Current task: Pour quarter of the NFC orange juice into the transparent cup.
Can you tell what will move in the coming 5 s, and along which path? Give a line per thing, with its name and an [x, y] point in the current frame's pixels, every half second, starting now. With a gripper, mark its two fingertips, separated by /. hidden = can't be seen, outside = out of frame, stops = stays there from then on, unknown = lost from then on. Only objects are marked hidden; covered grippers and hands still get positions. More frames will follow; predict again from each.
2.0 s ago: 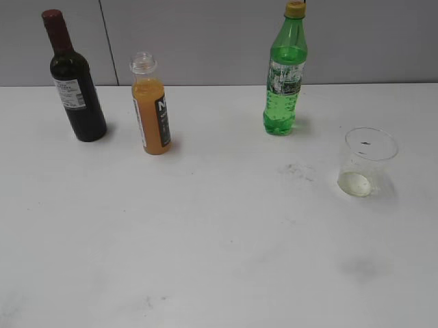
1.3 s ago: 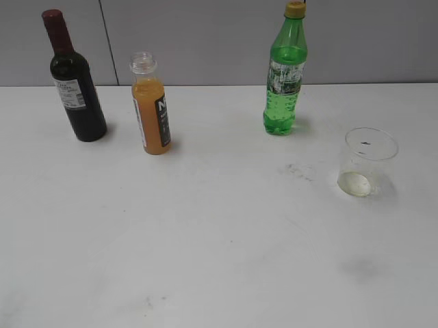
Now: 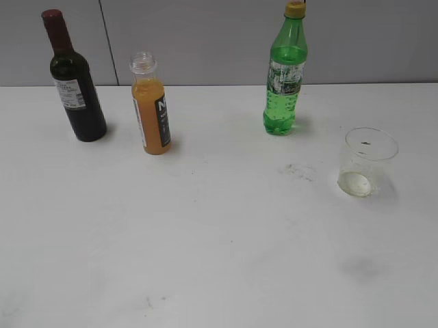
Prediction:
transparent cup: [365, 162] [365, 162] [365, 162] [365, 162] [365, 162] [365, 162] [365, 162] [355, 162] [338, 162] [321, 163] [212, 146]
robot's right gripper: outside outside outside [424, 123]/outside [392, 187]/[437, 184] [359, 213]/[398, 206] [345, 191]/[381, 182] [339, 167]/[373, 160] [338, 170]/[366, 164] [298, 179]/[317, 163] [199, 174]/[206, 144]

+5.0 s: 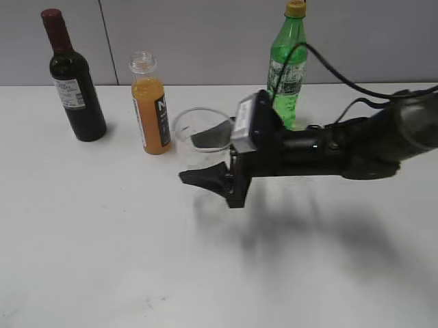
transparent cup: [203, 144] [180, 187] stops
robot's right gripper: [190, 176]/[198, 146] [170, 219]/[178, 190] [171, 224]/[179, 193] [221, 215]/[222, 186] [268, 111]/[285, 90] [377, 3]/outside outside outside outside outside outside

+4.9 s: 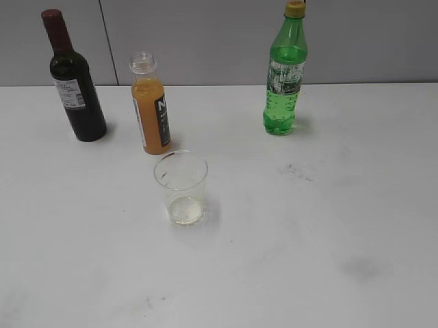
robot's left gripper: outside outside outside outside outside outside outside/[22, 73] [27, 83]/[64, 91] [78, 111]/[106, 124] [107, 119]/[131, 135] [133, 118]/[155, 135]

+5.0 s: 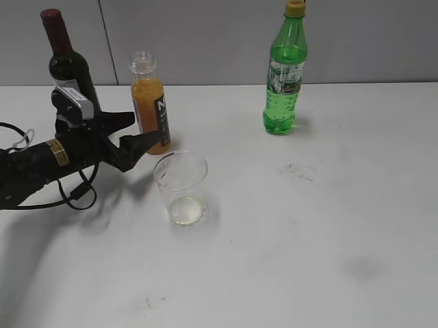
NFC orange juice bottle: [151, 106] [150, 105] [148, 104] [136, 109] [114, 109] [93, 100] [81, 109] [94, 117] [98, 124] [102, 129] [107, 133]
robot's left gripper: [135, 118]/[157, 135] [151, 113]/[173, 129] [154, 109]/[171, 120] [147, 113]/[164, 123] [116, 113]/[136, 128] [90, 98]/[111, 120] [73, 105]/[95, 128] [81, 108]/[98, 135] [85, 110]/[98, 139] [90, 112]/[101, 142] [95, 115]/[105, 144]

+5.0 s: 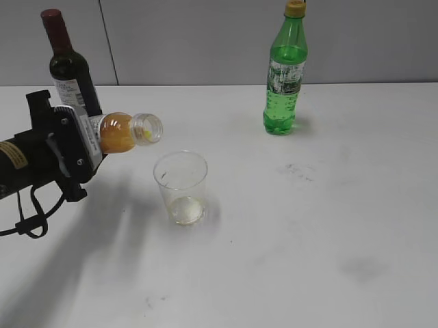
NFC orange juice bottle: [107, 133] [105, 134] [108, 141] [115, 136] [126, 139] [124, 133] [124, 133] [124, 131] stops
robot's left gripper: [95, 115]/[105, 144] [91, 116]/[101, 145] [94, 126]/[102, 155] [97, 115]/[106, 144] [107, 115]/[113, 144] [107, 111]/[112, 140] [107, 111]/[111, 140] [107, 109]/[111, 137] [107, 108]/[111, 136] [107, 106]/[111, 135] [107, 104]/[111, 133]

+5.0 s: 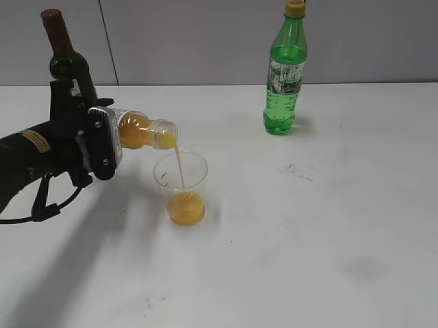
NFC orange juice bottle: [124, 128] [124, 129] [124, 129] [124, 129] [124, 129] [125, 130] [116, 101] [110, 79] [123, 100] [123, 109] [123, 110]
robot's left gripper: [107, 104]/[111, 133] [107, 104]/[111, 133] [107, 104]/[111, 133] [107, 104]/[111, 133] [107, 103]/[111, 132] [108, 110]/[116, 139] [110, 102]/[135, 121] [110, 92]/[136, 101] [126, 109]/[149, 115] [123, 118]/[151, 125] [109, 126]/[144, 135]

